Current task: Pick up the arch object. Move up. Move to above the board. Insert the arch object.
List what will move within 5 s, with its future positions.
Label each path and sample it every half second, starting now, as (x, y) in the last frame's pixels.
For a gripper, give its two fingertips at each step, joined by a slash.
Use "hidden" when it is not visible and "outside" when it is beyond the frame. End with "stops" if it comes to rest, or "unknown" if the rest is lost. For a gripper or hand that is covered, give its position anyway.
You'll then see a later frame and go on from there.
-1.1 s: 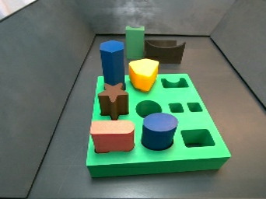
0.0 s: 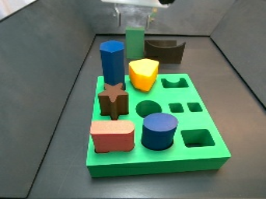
green arch block: (135, 42) (135, 42) (134, 42) (134, 42) (134, 42) (136, 37) (138, 23) (139, 7) hidden hidden hidden
gripper: (147, 30)/(122, 28) (146, 40)/(122, 38) (146, 42)/(122, 39) (140, 40)/(129, 39) (140, 39)/(130, 39) (143, 37)/(132, 37) (143, 22)/(132, 21) outside outside outside outside

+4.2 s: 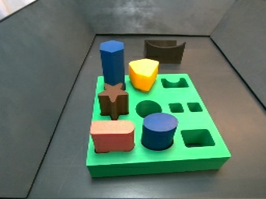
green arch block: hidden hidden hidden hidden hidden hidden (155, 1) (168, 2) (182, 3) (190, 21) (192, 39)
gripper: outside outside outside outside outside outside outside outside outside (203, 11)/(181, 11) (204, 40)/(185, 41)

